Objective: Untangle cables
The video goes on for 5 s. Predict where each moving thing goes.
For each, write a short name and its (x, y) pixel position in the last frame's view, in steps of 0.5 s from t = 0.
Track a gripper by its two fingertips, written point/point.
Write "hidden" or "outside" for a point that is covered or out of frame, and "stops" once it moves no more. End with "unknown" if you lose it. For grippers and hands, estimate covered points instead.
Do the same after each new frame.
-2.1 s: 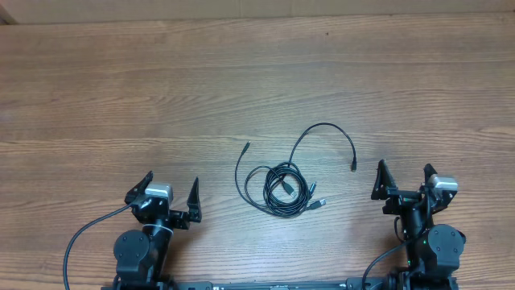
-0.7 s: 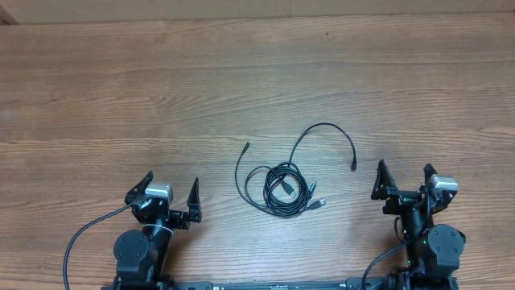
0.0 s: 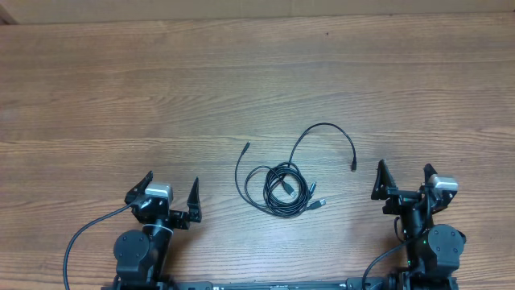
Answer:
robot's left gripper: (149, 177)/(191, 182) (149, 177)/(191, 182) (149, 177)/(191, 182) (149, 177)/(191, 182) (149, 177)/(191, 182) (149, 177)/(191, 182) (146, 176)/(189, 181) (74, 140)/(138, 138) outside outside outside
robot's right gripper: (381, 167)/(423, 170) (381, 167)/(423, 170) (398, 153)/(446, 157) outside outside outside outside outside outside/(407, 2) (373, 45)/(408, 61) (339, 130)/(376, 127)

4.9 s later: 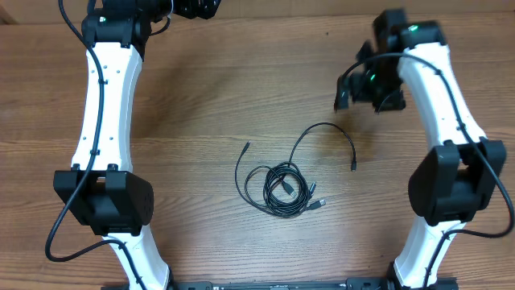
long black cable: (296, 176) (296, 176) (295, 176) (329, 92) (330, 70) (330, 63) (330, 63) (330, 63) (330, 63) (322, 59) (308, 53)
thin black USB cable: (272, 188) (272, 188) (272, 188) (302, 134) (314, 105) (318, 93) (318, 93) (318, 93) (318, 93) (311, 90) (301, 85)
robot's left gripper: outside outside outside outside outside (221, 29)/(252, 19) (284, 73)/(303, 66) (299, 68)/(323, 59) (296, 68)/(319, 53) (317, 67)/(323, 61) (323, 53)/(323, 53)
robot's right gripper: (339, 112)/(377, 112) (337, 151)/(373, 148) (344, 153)/(344, 153) (361, 11)/(361, 11) outside outside outside outside outside outside outside

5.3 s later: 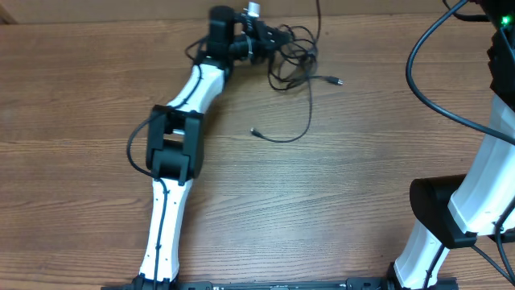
long black cable: (299, 50) (328, 74) (319, 74) (311, 74) (313, 75) (316, 76) (316, 76) (317, 76) (316, 75) (322, 74) (317, 77)
thin black USB cable: (295, 82) (295, 64) (291, 58) (286, 52) (291, 54) (296, 56) (299, 56) (300, 56) (300, 55) (308, 53) (313, 56)
robot's left gripper: (289, 39)/(289, 38) (293, 10)/(293, 10) outside outside outside outside outside outside outside outside outside
robot's right gripper: outside outside (339, 13)/(383, 11) (315, 13)/(347, 9) outside outside outside outside outside outside outside

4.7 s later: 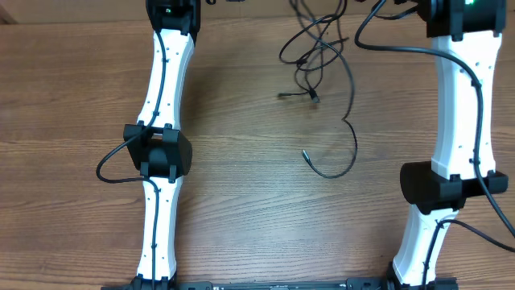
long black cable: (325, 74) (312, 78) (307, 79) (307, 79) (264, 67) (238, 65) (259, 87) (245, 105) stops
thin black USB cable: (312, 53) (314, 58) (308, 61) (309, 61) (265, 51) (238, 45) (249, 48) (229, 68) (230, 71) (232, 72) (237, 61)
robot's left gripper: outside outside (283, 10)/(287, 1) (317, 13)/(319, 11) outside outside outside outside stops
robot's right gripper: outside outside outside outside outside outside outside (301, 42)/(331, 50) (244, 93)/(272, 86) (254, 93)/(269, 89) (255, 81)/(255, 81)

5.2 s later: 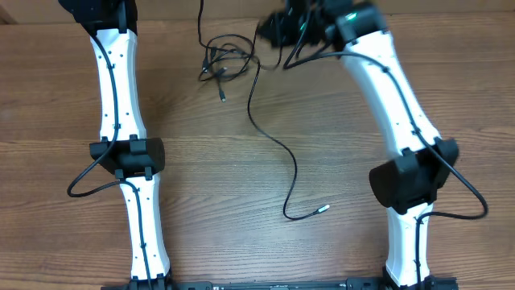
long black cable: (245, 98) (258, 96) (271, 94) (282, 93) (286, 94) (290, 95) (291, 93) (296, 95) (299, 101) (278, 69) (245, 56)
thin black USB cable: (240, 53) (263, 56) (286, 59) (306, 61) (313, 62) (319, 63) (322, 60) (330, 60) (334, 60) (314, 49) (302, 42)
robot's left gripper: outside outside outside outside outside outside (223, 30)/(259, 31) (308, 67)/(337, 78) (305, 92)/(332, 103) (314, 78)/(314, 78) outside
robot's right gripper: (259, 35)/(259, 35) outside outside outside outside outside outside outside outside outside outside

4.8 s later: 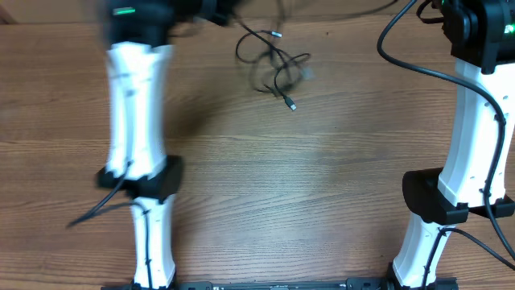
long black cable: (266, 50) (213, 66) (219, 63) (250, 98) (268, 98) (272, 98) (272, 98) (272, 98) (275, 94) (299, 77) (330, 63)
thin black USB cable: (302, 42) hidden (483, 48) (471, 50) (496, 78) (499, 89) (476, 105) stops
robot's right gripper: outside outside outside outside outside (511, 37)/outside outside (322, 45)/(359, 55) (318, 80)/(320, 81) (383, 3)/(383, 3) outside

